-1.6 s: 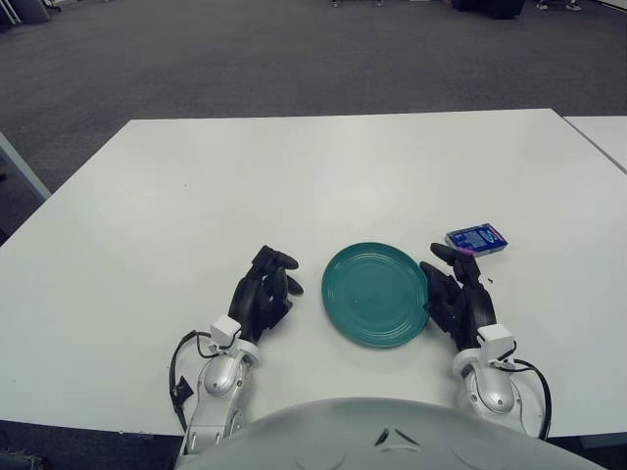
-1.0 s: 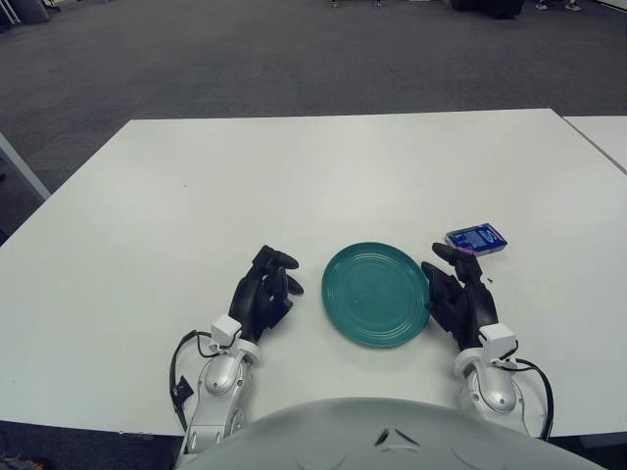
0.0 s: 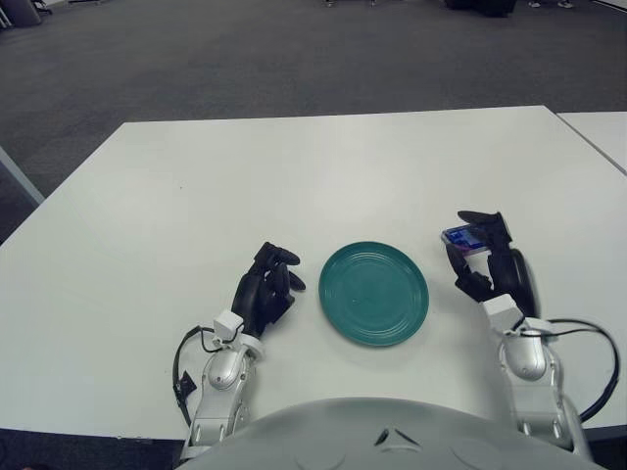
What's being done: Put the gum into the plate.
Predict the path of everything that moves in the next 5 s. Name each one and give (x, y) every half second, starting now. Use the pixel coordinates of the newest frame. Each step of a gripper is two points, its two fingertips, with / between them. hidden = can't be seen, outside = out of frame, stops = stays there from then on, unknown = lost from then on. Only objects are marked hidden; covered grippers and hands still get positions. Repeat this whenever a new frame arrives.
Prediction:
blue gum pack: (470, 238) (470, 238) (470, 238) (470, 238) (470, 238) (470, 238) (470, 238) (470, 238) (466, 233) (462, 223) (469, 230)
left gripper: (283, 264)/(299, 261) (280, 264)/(299, 260) (278, 263)/(299, 259) (275, 263)/(297, 259) (272, 263)/(295, 259) (271, 264)/(294, 259) (271, 264)/(295, 259) (272, 264)/(297, 259) (274, 264)/(297, 259) (271, 264)/(295, 258) (267, 263)/(289, 252)
right gripper: (448, 246)/(458, 213) (474, 241)/(474, 201) (501, 237)/(489, 189) (502, 245)/(483, 199) (493, 258)/(472, 214) (489, 264)/(463, 220) (483, 265)/(459, 221) (476, 261)/(457, 220) (466, 251)/(454, 214) (458, 240)/(455, 210) (469, 247)/(460, 214)

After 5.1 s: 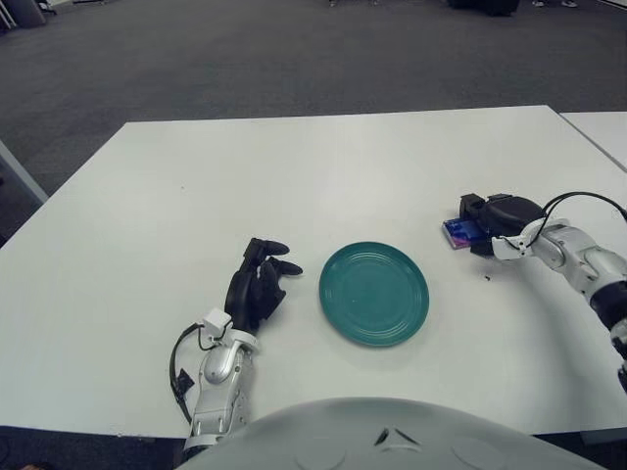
blue gum pack: (470, 231) (443, 216) (415, 201) (391, 246) (379, 273) (370, 293) (367, 299) stops
right gripper: (471, 249)/(461, 215) (443, 236)/(433, 198) (415, 224)/(404, 181) (396, 268)/(377, 223) (386, 292)/(364, 249) (378, 309)/(352, 265) (373, 312)/(342, 260) (375, 317)/(340, 258) (383, 270)/(363, 222) (390, 223)/(385, 187) (431, 215)/(430, 193)

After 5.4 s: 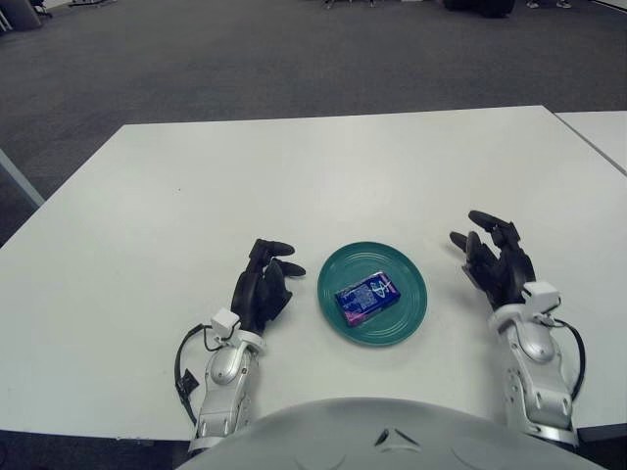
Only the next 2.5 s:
left gripper: (273, 263)/(294, 251) (265, 262)/(284, 242) (269, 262)/(283, 237) stops
right gripper: (472, 232)/(469, 214) (464, 256)/(464, 236) (447, 260)/(449, 238) stops

